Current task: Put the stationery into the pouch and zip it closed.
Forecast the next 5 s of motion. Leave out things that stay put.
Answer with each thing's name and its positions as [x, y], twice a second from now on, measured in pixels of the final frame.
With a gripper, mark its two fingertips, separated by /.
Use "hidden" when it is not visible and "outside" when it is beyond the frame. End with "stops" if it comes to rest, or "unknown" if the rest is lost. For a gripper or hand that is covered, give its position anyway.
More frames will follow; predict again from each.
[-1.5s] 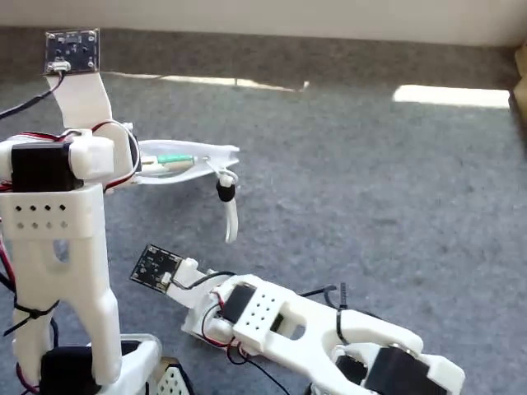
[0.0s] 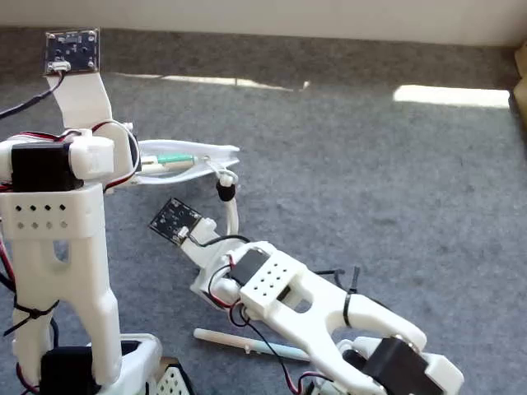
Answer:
white mesh zipper pouch: [177, 162] [176, 162] [175, 162] [175, 162] [179, 163] [184, 168] [186, 171] stops
blue-capped pen: hidden hidden [240, 301] [242, 304] [236, 287] [229, 265] [221, 236] [214, 202] [207, 167] [199, 174] [192, 180]
left gripper: [124, 167]/[132, 167] [122, 167]/[130, 167] [121, 167]/[129, 167] [121, 167]/[129, 167] [125, 168]/[134, 168] [131, 172]/[139, 172] stops
right gripper: [222, 299]/[240, 282] [223, 297]/[235, 285] [223, 296]/[231, 287] [219, 297]/[228, 287] [209, 276]/[220, 265] [204, 254]/[217, 243] [200, 226]/[217, 215] [195, 192]/[217, 180] [189, 157]/[217, 146] [180, 175]/[201, 161] [171, 193]/[184, 177]

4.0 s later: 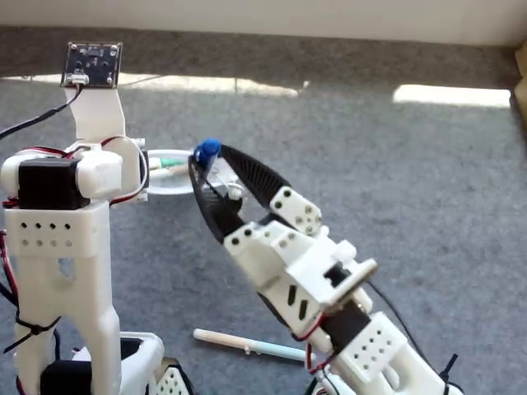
blue-capped pen: [207, 167] [199, 174] [192, 180] [191, 177] [193, 172] [191, 171] stops
right gripper: [189, 157]/[217, 146] [180, 175]/[201, 161] [171, 193]/[184, 177] [169, 197]/[182, 176] [178, 202]/[193, 180] [198, 223]/[212, 202] [206, 285]/[220, 265] [200, 326]/[213, 305] [213, 348]/[223, 326] [224, 350]/[233, 329] [226, 345]/[232, 332]

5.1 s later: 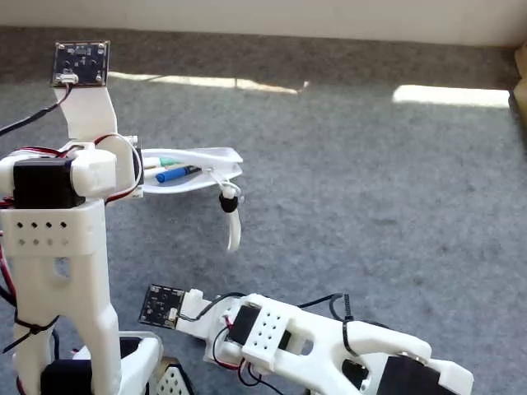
pastel pink and blue pen: hidden hidden hidden [234, 301] [228, 277] [223, 254] [218, 232] [214, 220] [208, 205] [194, 178] [184, 168]
right gripper: [226, 344]/[231, 332] [220, 330]/[226, 318] [204, 316]/[211, 304] [200, 296]/[209, 282] [201, 273]/[211, 258] [201, 249]/[213, 234] [201, 227]/[213, 212] [195, 215]/[209, 199] [187, 199]/[202, 183] [174, 171]/[189, 157] [163, 171]/[176, 155]

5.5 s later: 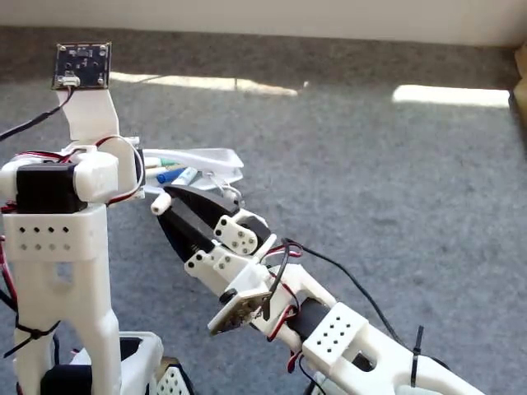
pastel pink and blue pen: [178, 185] [187, 174] [184, 166] stops
right gripper: [156, 207]/[165, 188] [161, 195]/[177, 169] [172, 193]/[184, 175] [195, 200]/[206, 186] [214, 210]/[232, 191] [216, 215]/[247, 188] [212, 218]/[241, 193] [207, 214]/[236, 191] [210, 204]/[237, 183] [210, 203]/[236, 184] [208, 203]/[229, 191]

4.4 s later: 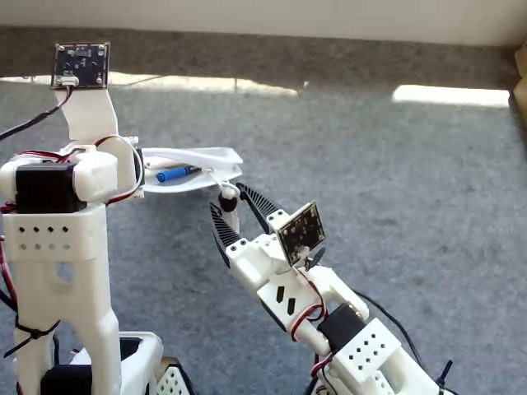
white mesh zipper pouch: [179, 170] [179, 170] [179, 170] [179, 170] [179, 170] [179, 170] [179, 170] [193, 171] [211, 173] [235, 176] [224, 201]
left gripper: [126, 172]/[134, 172] [126, 172]/[134, 172] [126, 172]/[134, 172] [126, 172]/[134, 172] [126, 172]/[134, 172] [126, 172]/[134, 172] [126, 172]/[134, 172] [141, 168]/[163, 171] [161, 162]/[199, 169] [189, 156]/[236, 170] [213, 141]/[282, 160]
right gripper: [211, 202]/[237, 183] [209, 203]/[230, 190] [207, 203]/[226, 194] [209, 202]/[231, 186] [209, 208]/[229, 193] [209, 208]/[228, 193] [207, 205]/[225, 189] [215, 218]/[231, 205] [224, 235]/[238, 225] [235, 253]/[247, 244] [244, 250]/[256, 242]

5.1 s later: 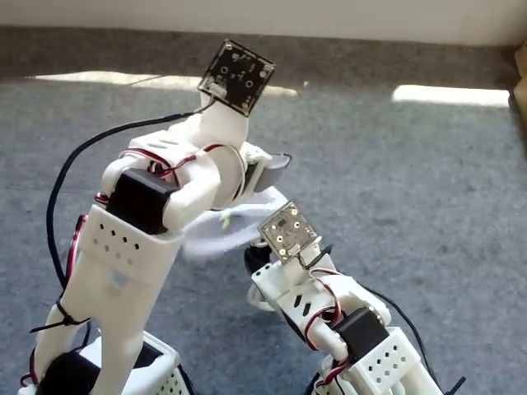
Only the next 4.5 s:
white mesh zipper pouch: [222, 206] [213, 207] [213, 207] [215, 202] [215, 202] [203, 190] [199, 173] [213, 159] [236, 160] [260, 164]
blue-capped pen: hidden [216, 200] [216, 200] [217, 193] [217, 193] [208, 187] hidden hidden hidden hidden
pastel pink and blue pen: hidden hidden [198, 188] [196, 188] [196, 188] [192, 175] [190, 155] hidden hidden hidden
left gripper: [218, 138]/[291, 158] [221, 128]/[296, 148] [137, 169]/[207, 184] [141, 210]/[192, 229] [159, 243]/[191, 273] [156, 230]/[170, 239] [144, 183]/[156, 189] [184, 149]/[194, 157] [220, 153]/[229, 161] [251, 165]/[261, 174]
right gripper: [246, 249]/[258, 242] [246, 249]/[258, 242] [245, 252]/[258, 244] [251, 242]/[263, 235] [251, 242]/[263, 235] [252, 236]/[266, 230] [250, 253]/[263, 244] [250, 265]/[263, 257] [246, 268]/[258, 260] [241, 269]/[252, 260]

